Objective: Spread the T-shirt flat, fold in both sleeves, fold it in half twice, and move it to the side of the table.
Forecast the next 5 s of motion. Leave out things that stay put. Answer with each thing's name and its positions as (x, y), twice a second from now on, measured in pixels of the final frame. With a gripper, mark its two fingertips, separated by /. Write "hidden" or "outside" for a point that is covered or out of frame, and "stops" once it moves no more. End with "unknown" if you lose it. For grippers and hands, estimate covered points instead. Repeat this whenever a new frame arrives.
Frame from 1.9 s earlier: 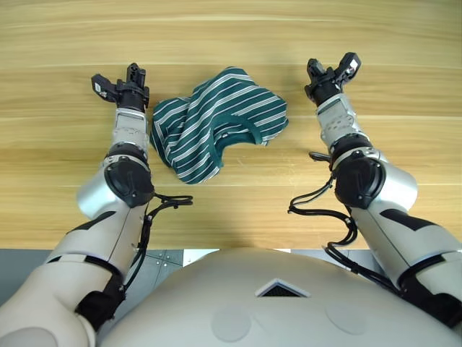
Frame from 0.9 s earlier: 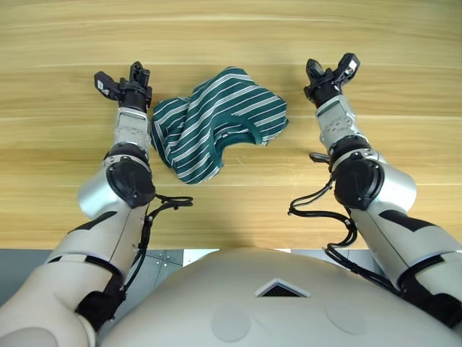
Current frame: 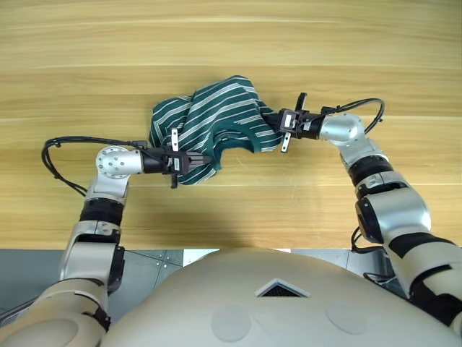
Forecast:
green and white striped T-shirt: (214, 127) (224, 130) (234, 133) (238, 134) (238, 134) (238, 134) (238, 134) (238, 134) (238, 134) (246, 118) (254, 95)
left gripper: (212, 158)/(212, 160) (210, 145)/(210, 148) (207, 133)/(207, 135) (198, 148)/(199, 158) (196, 167)/(194, 189) (206, 163)/(201, 192) (202, 149)/(198, 177) (200, 154)/(197, 171) (199, 166)/(199, 168) (202, 107)/(202, 111) (199, 45)/(199, 50)
right gripper: (262, 116)/(261, 119) (274, 117)/(273, 120) (285, 119)/(285, 122) (300, 132)/(298, 145) (299, 165)/(299, 190) (290, 170)/(289, 196) (291, 158)/(287, 183) (290, 162)/(288, 177) (289, 171)/(289, 173) (308, 116)/(308, 119) (338, 51)/(337, 56)

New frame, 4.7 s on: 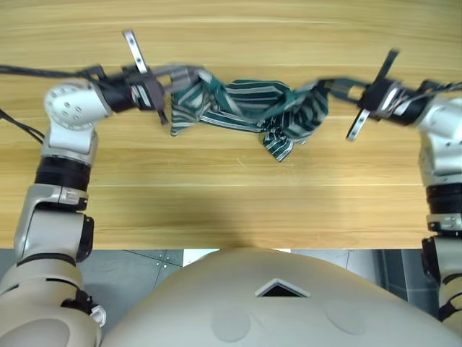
green and white striped T-shirt: (251, 107) (256, 87) (242, 278) (258, 61) (258, 66) (256, 96) (259, 124) stops
left gripper: (204, 69)/(204, 74) (196, 28)/(196, 34) outside outside outside (204, 150)/(204, 153) (203, 180)/(200, 201) (200, 149)/(197, 177) (191, 128)/(191, 141) (185, 129)/(185, 131) (184, 141)/(183, 143)
right gripper: (320, 82)/(319, 85) (351, 31)/(349, 36) outside outside outside (317, 158)/(317, 161) (314, 192)/(313, 204) (330, 166)/(329, 185) (340, 146)/(339, 155) (338, 155)/(338, 157) (340, 154)/(340, 156)

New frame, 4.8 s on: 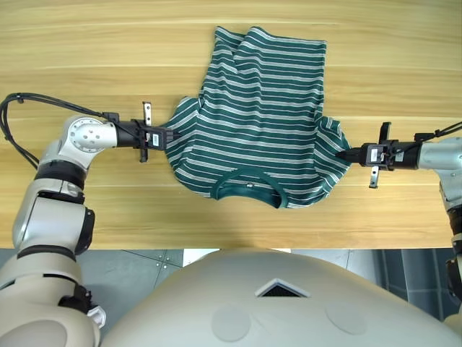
green and white striped T-shirt: (259, 126) (263, 130) (266, 133) (265, 135) (263, 138) (259, 143) (259, 143) (259, 142) (255, 140) (250, 138) (247, 137)
left gripper: (181, 134)/(181, 137) (187, 150)/(187, 152) (191, 163)/(191, 165) (189, 163)/(188, 165) (182, 161)/(181, 163) (177, 146)/(177, 149) (189, 115)/(189, 117) (201, 84)/(201, 86) (201, 79)/(202, 81) stops
right gripper: (336, 154)/(336, 156) (346, 154)/(346, 156) (356, 154)/(356, 156) (367, 145)/(367, 147) (353, 139)/(353, 141) (318, 156)/(318, 158) (304, 167)/(304, 170) (290, 179)/(290, 181) (287, 182)/(287, 184) (286, 182)/(286, 184) (283, 184)/(283, 186)

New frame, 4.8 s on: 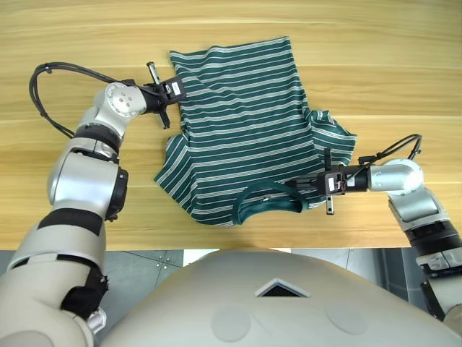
left gripper: (198, 82)/(199, 85) (199, 74)/(200, 76) (200, 66)/(200, 68) (184, 102)/(183, 109) (165, 150)/(161, 162) (156, 172)/(154, 179) (159, 174)/(158, 177) (161, 173)/(160, 175) (161, 166)/(161, 169) (182, 161)/(181, 163) (207, 158)/(206, 160)
right gripper: (285, 182)/(285, 184) (280, 186)/(280, 188) (275, 189)/(275, 192) (280, 179)/(280, 181) (288, 165)/(288, 167) (291, 160)/(291, 162) (290, 161)/(290, 164) (289, 163)/(289, 165) (287, 163)/(287, 166) stops

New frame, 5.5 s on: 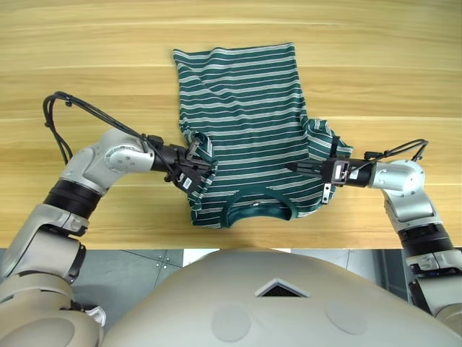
left gripper: (214, 167)/(213, 169) (217, 170)/(217, 173) (222, 161)/(215, 179) (226, 149)/(214, 184) (227, 144)/(216, 181) (228, 139)/(217, 178) (229, 138)/(217, 177) stops
right gripper: (284, 165)/(284, 167) (283, 165)/(283, 167) (282, 164)/(282, 166) (325, 107)/(320, 117) (346, 128)/(339, 140) (355, 140)/(348, 155) (348, 143)/(344, 153) (340, 143)/(339, 146) (311, 144)/(310, 147) (278, 151)/(278, 153) (280, 147)/(277, 158)

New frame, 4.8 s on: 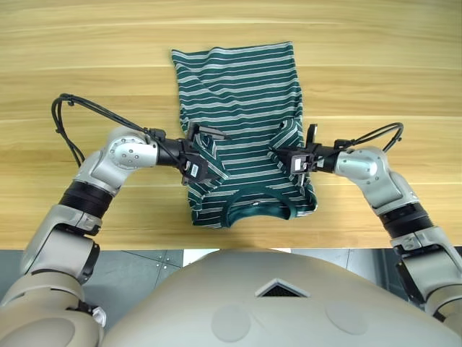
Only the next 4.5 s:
left gripper: (232, 138)/(220, 177) (232, 137)/(221, 176) (233, 136)/(221, 176) (232, 129)/(221, 172) (222, 124)/(215, 171) (189, 150)/(182, 192) (185, 173)/(176, 212) (199, 177)/(190, 215) (203, 178)/(193, 215) (200, 180)/(188, 217)
right gripper: (272, 150)/(272, 153) (291, 143)/(285, 166) (309, 137)/(298, 179) (304, 150)/(294, 195) (305, 151)/(294, 199) (325, 149)/(313, 194) (324, 165)/(316, 205) (310, 174)/(307, 214) (302, 182)/(301, 213) (301, 192)/(300, 207)

